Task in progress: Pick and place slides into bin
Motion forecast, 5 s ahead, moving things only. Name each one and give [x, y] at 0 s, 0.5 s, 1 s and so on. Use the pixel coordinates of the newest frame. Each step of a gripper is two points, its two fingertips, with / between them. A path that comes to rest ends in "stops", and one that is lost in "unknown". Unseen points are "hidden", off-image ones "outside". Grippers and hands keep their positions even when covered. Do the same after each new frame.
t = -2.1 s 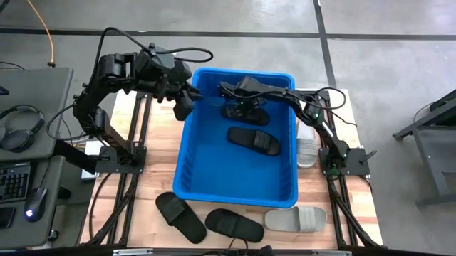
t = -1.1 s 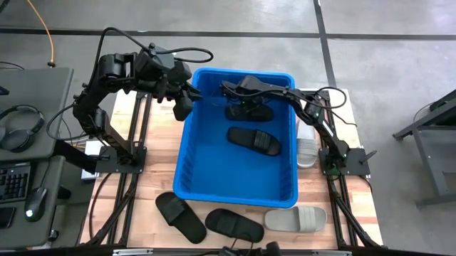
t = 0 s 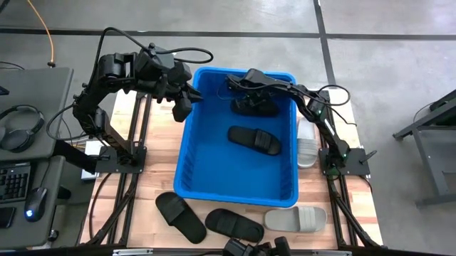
robot's right gripper: [260, 102]/[260, 102] [254, 103]/[260, 101] [250, 101]/[258, 98] [247, 108]/[253, 105] [251, 105]/[257, 102] [249, 102]/[255, 99] [258, 105]/[263, 102] [257, 108]/[262, 105] [257, 105]/[257, 105] [255, 104]/[255, 104] [251, 103]/[253, 102]

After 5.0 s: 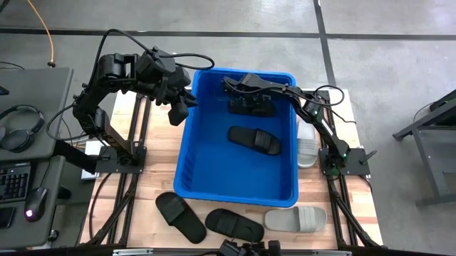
robot's left gripper: [195, 101]/[197, 105] [195, 100]/[196, 105] [180, 97]/[181, 101] [173, 95]/[175, 98] [174, 111]/[177, 113] [180, 123]/[183, 126] [178, 154]/[181, 157] [152, 194]/[156, 197] [156, 221]/[161, 228] [162, 235]/[167, 242] [171, 228]/[174, 231]
robot's right gripper: [251, 103]/[253, 102] [242, 94]/[252, 92] [233, 84]/[242, 78] [249, 111]/[252, 99] [284, 128]/[285, 116] [283, 133]/[284, 120] [270, 149]/[269, 137] [272, 142]/[273, 131] [272, 141]/[274, 131] [270, 139]/[273, 129] [271, 145]/[273, 134]

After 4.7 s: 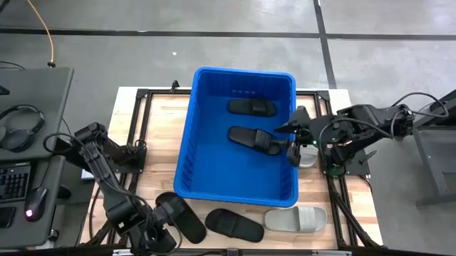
large black slide: [180, 217] [180, 217] [180, 217] [180, 217] [180, 217] [180, 216] [180, 216] [180, 218] [187, 230] [187, 248] [191, 238]
robot's left gripper: [165, 234]/[168, 238] [171, 225]/[174, 227] [174, 226]/[178, 228] [171, 216]/[182, 224] [167, 211]/[177, 219] [168, 209]/[174, 215] [166, 207]/[171, 212] [169, 211]/[169, 211] [176, 221]/[176, 222] [185, 244]/[185, 244] [195, 219]/[196, 219]
robot's right gripper: [269, 141]/[272, 131] [272, 147]/[274, 136] [273, 149]/[273, 137] [273, 149]/[273, 137] [271, 149]/[271, 137] [271, 148]/[271, 136] [271, 148]/[271, 136] [271, 146]/[271, 134] [271, 146]/[271, 134] [271, 154]/[269, 142] [277, 174]/[270, 163]

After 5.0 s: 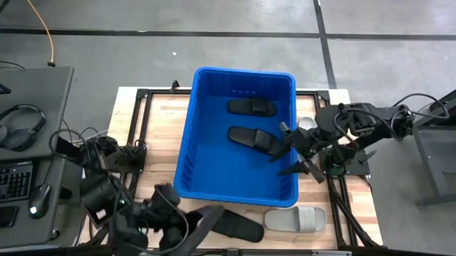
large black slide: [191, 238] [198, 206] [206, 188] [213, 173] [216, 168] [217, 165] [220, 161] [238, 142] [246, 120] [246, 112] [248, 114]
robot's left gripper: [195, 219]/[196, 219] [205, 182]/[205, 183] [219, 168]/[219, 168] [225, 154]/[225, 155] [228, 151]/[228, 151] [228, 151]/[228, 151] [225, 147]/[223, 152] [205, 101]/[208, 111] [197, 96]/[200, 100] [197, 97]/[200, 96] [198, 102]/[205, 99]
robot's right gripper: [277, 174]/[270, 163] [279, 169]/[266, 155] [273, 167]/[258, 151] [267, 169]/[253, 151] [259, 163]/[249, 147] [253, 154]/[252, 152] [259, 151]/[258, 150] [276, 138]/[275, 137] [270, 127]/[270, 126] [274, 116]/[274, 115] [279, 120]/[278, 120]

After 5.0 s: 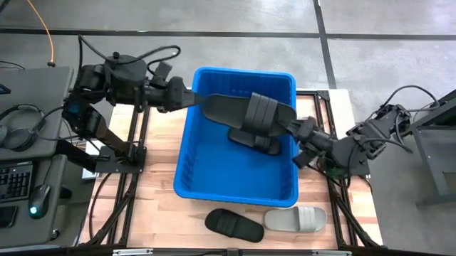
large black slide: [249, 114] [249, 116] [249, 115] [248, 108] [247, 104] [242, 111] [237, 117] [241, 105] [247, 109] [252, 117] [254, 124]
robot's left gripper: [198, 103]/[205, 100] [207, 113]/[217, 109] [213, 113]/[215, 111] [213, 112]/[215, 111] [211, 94]/[213, 93] [208, 105]/[209, 107] [212, 107]/[213, 110] [218, 89]/[219, 91] [231, 105]/[233, 106] [235, 110]/[236, 110] [236, 117]/[238, 117]
robot's right gripper: [279, 121]/[279, 120] [279, 123]/[279, 123] [279, 122]/[279, 122] [278, 126]/[279, 122] [295, 117]/[303, 102] [309, 110]/[318, 94] [322, 95]/[333, 78] [321, 98]/[330, 83] [324, 95]/[333, 80] [329, 87]/[337, 73] [323, 91]/[331, 77]

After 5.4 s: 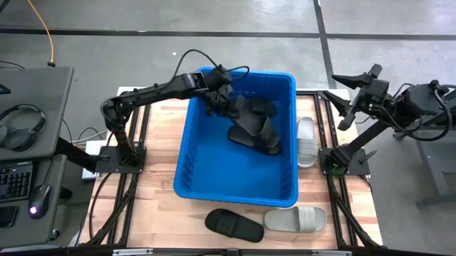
large black slide: [254, 123] [256, 131] [257, 131] [257, 131] [257, 133] stops
robot's left gripper: [237, 119]/[239, 119] [239, 122]/[241, 121] [245, 123]/[247, 122] [244, 122]/[246, 122] [245, 126]/[247, 126] [231, 126]/[238, 126] [229, 129]/[240, 130] [230, 128]/[240, 130] [225, 120]/[234, 124] [231, 114]/[240, 120] [230, 116]/[237, 123]

